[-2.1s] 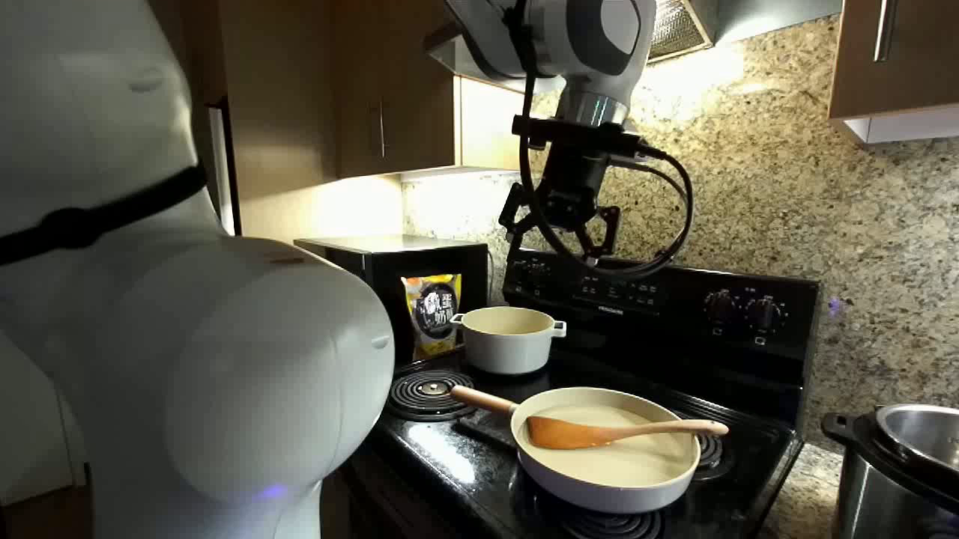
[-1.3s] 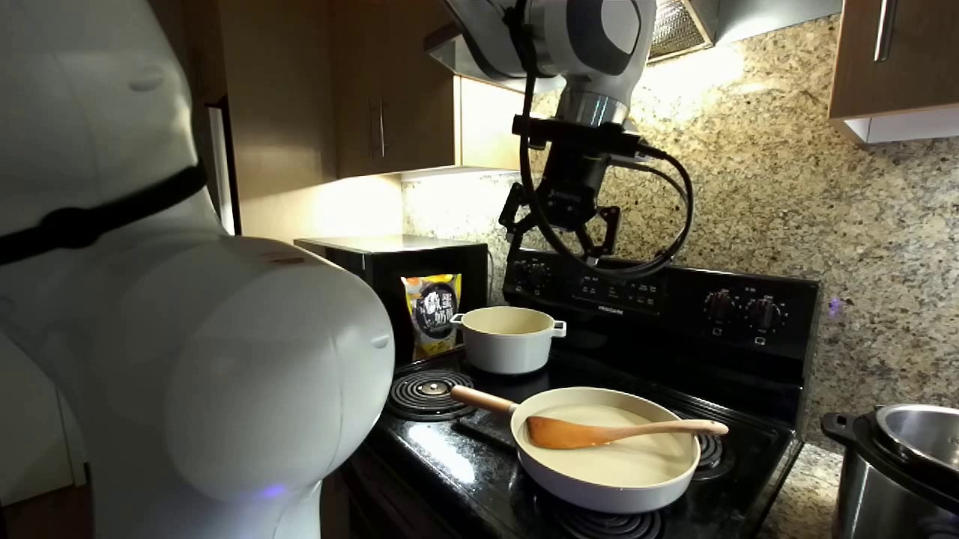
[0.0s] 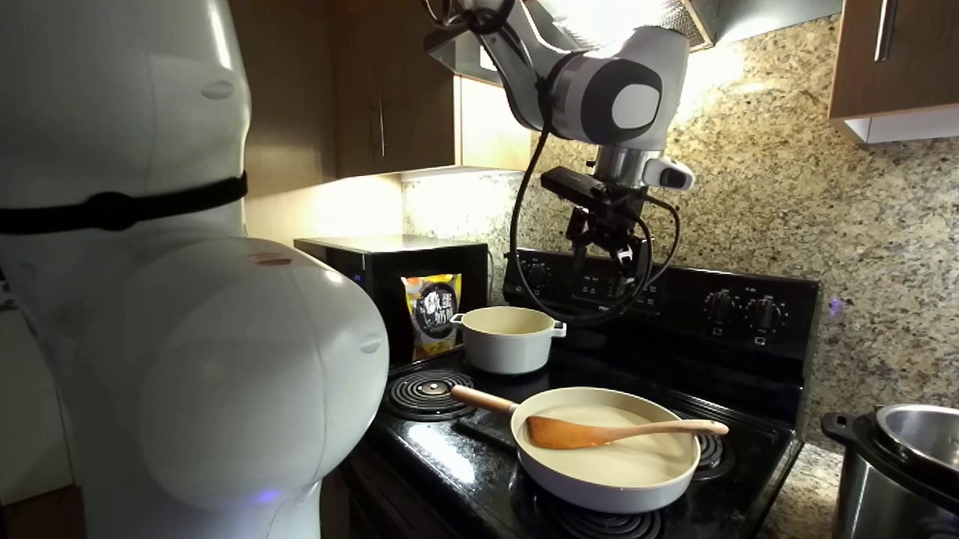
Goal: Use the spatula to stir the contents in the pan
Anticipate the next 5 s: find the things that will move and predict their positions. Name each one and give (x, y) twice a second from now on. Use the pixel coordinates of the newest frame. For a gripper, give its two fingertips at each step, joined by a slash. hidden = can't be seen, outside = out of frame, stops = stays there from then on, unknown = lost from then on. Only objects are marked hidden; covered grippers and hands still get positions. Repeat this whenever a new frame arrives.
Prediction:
wooden spatula: (617, 433) (617, 433) (617, 433) (617, 433) (617, 433) (617, 433) (617, 433) (617, 433) (621, 432) (631, 427) (652, 416)
gripper: (615, 294)/(579, 270) (628, 288)/(600, 262) (678, 341)/(660, 307) (710, 406)/(698, 367) (691, 422)/(677, 388) (694, 413)/(678, 383) (696, 433)/(681, 405) (700, 436)/(688, 415) (701, 438)/(696, 429) (713, 426)/(709, 417) (733, 403)/(729, 393)

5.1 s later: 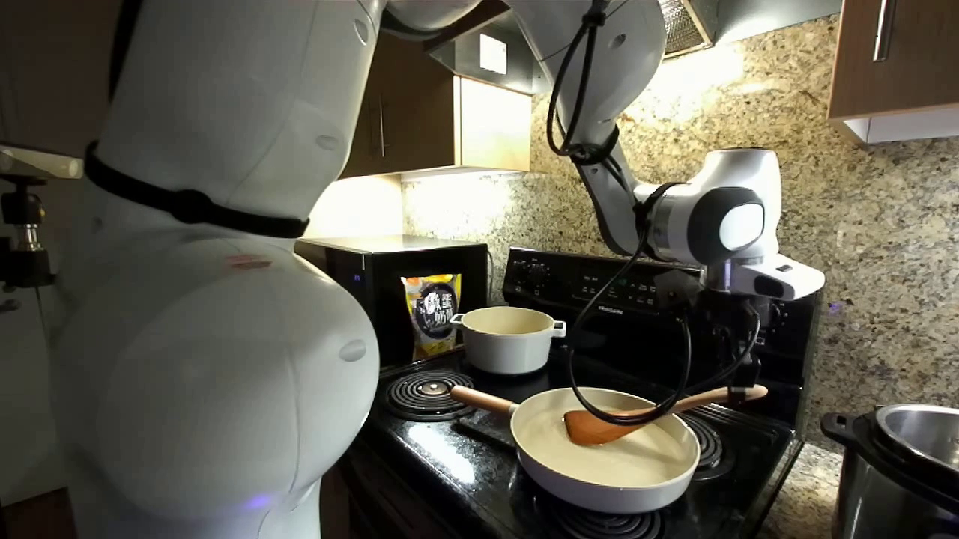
wooden spatula: (655, 415) (695, 416) (716, 416) (678, 411) (639, 404) (646, 392) (656, 383) (680, 395) (690, 406) (655, 417) (601, 419)
gripper: (736, 403)/(732, 394) (770, 404)/(769, 394) (809, 392)/(806, 382) (749, 372)/(745, 364) (700, 366)/(696, 358) (692, 347)/(689, 340) (723, 343)/(719, 336) (755, 352)/(749, 345) (768, 358)/(761, 351) (731, 377)/(723, 370) (680, 387)/(673, 380)

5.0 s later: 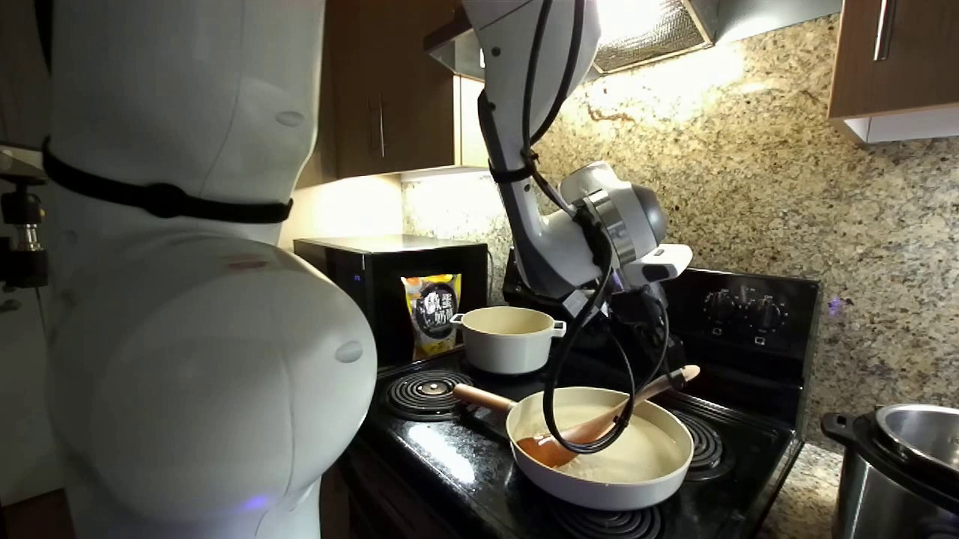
wooden spatula: (601, 419) (608, 398) (635, 389) (676, 401) (699, 406) (711, 412) (714, 415) (715, 417) (717, 422) (715, 431) (688, 426)
gripper: (680, 387)/(673, 380) (676, 360)/(668, 354) (704, 348)/(696, 342) (751, 357)/(742, 350) (785, 364)/(775, 357) (793, 370)/(785, 363) (797, 375)/(789, 368) (799, 378)/(792, 371) (803, 382)/(796, 375) (840, 412)/(830, 403) (782, 387)/(772, 379)

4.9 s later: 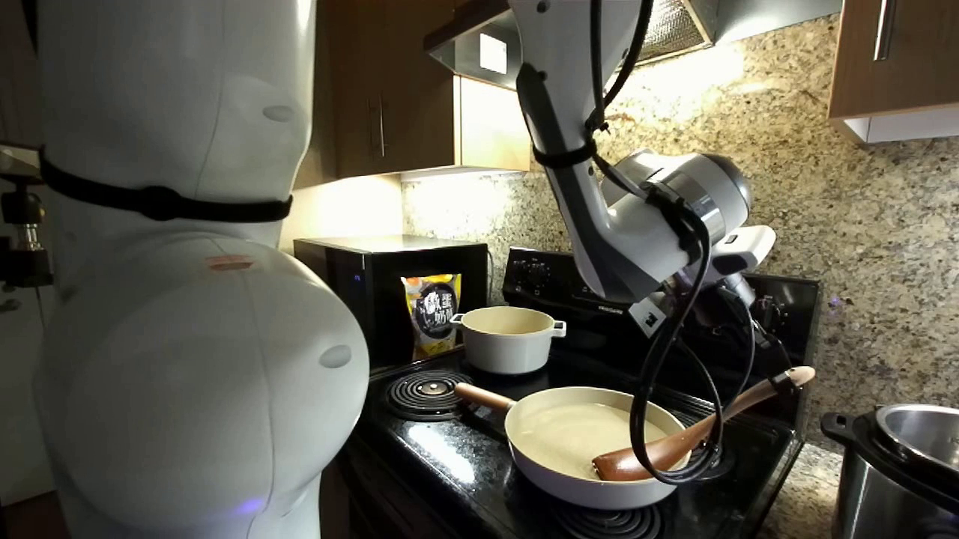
wooden spatula: (694, 430) (653, 403) (620, 391) (621, 385) (637, 387) (656, 396) (676, 404) (651, 402) (626, 401) (626, 397) (661, 406)
gripper: (790, 392)/(779, 384) (735, 359)/(726, 352) (688, 347)/(679, 341) (693, 340)/(684, 334) (699, 342)/(691, 336) (744, 346)/(735, 341) (754, 363)/(745, 356) (725, 385)/(717, 379) (697, 374)/(690, 368) (698, 365)/(691, 358) (742, 373)/(734, 366)

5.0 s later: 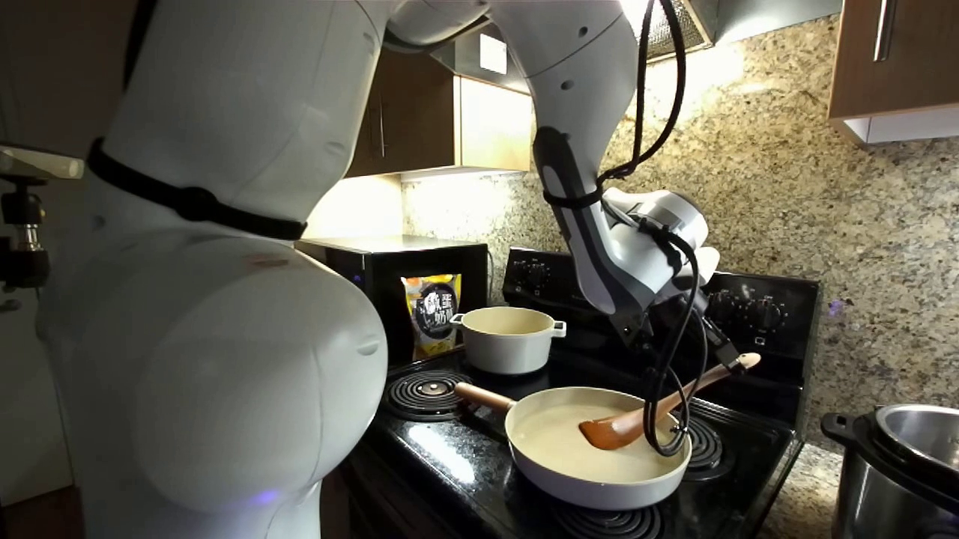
wooden spatula: (661, 406) (676, 421) (643, 442) (618, 424) (629, 410) (643, 415) (655, 428) (664, 434) (664, 426) (666, 423) (645, 434)
gripper: (742, 373)/(734, 366) (766, 391)/(757, 384) (734, 425)/(726, 417) (699, 410)/(692, 402) (703, 382)/(697, 375) (751, 389)/(743, 381) (769, 410)/(761, 401) (744, 415)/(736, 406) (718, 393)/(711, 386) (758, 395)/(750, 388) (732, 424)/(724, 416)

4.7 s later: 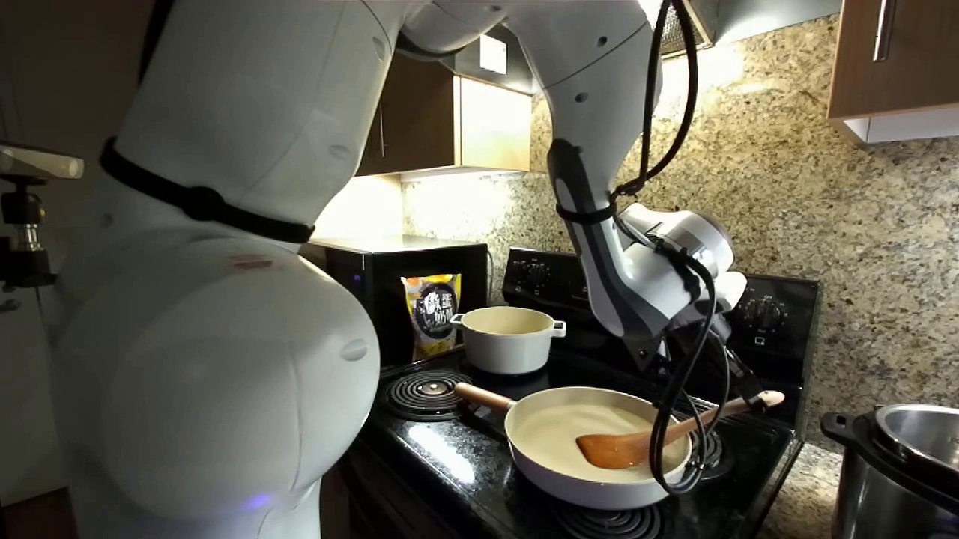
wooden spatula: (670, 433) (627, 435) (637, 424) (672, 435) (669, 442) (646, 437) (660, 432) (659, 445) (624, 442) (640, 423) (672, 422)
gripper: (762, 409)/(753, 401) (711, 423)/(703, 414) (721, 403)/(713, 395) (783, 415)/(773, 406) (768, 426)/(759, 417) (731, 428)/(724, 419) (746, 411)/(738, 403) (768, 428)/(758, 419) (710, 430)/(702, 421) (726, 404)/(716, 397) (765, 396)/(754, 389)

